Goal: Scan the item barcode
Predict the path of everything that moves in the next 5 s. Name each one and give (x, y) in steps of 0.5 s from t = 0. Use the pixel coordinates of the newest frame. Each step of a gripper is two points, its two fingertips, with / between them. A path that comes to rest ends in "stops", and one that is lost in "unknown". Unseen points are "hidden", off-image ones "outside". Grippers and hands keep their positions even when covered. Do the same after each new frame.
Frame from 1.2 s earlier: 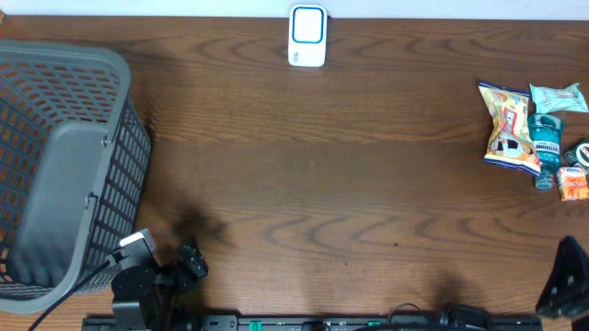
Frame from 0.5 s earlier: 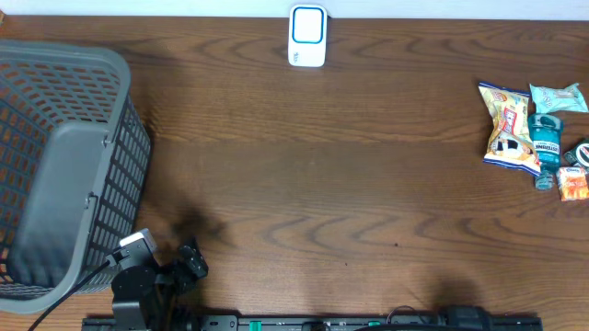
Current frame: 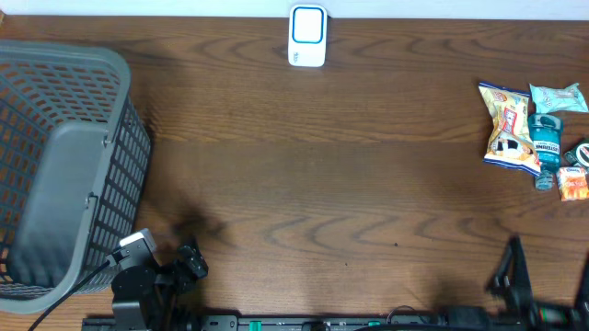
left gripper: (150, 248)/(192, 236) (150, 248)/(192, 236) (150, 248)/(192, 236) (150, 248)/(192, 236) (150, 248)/(192, 236) (146, 220)/(191, 210) (140, 185)/(190, 177) (143, 186)/(195, 182) (145, 187)/(200, 185) stops
right gripper: (515, 235)/(587, 250) (477, 176)/(540, 188) (453, 177)/(509, 185) (444, 181)/(497, 190) stops

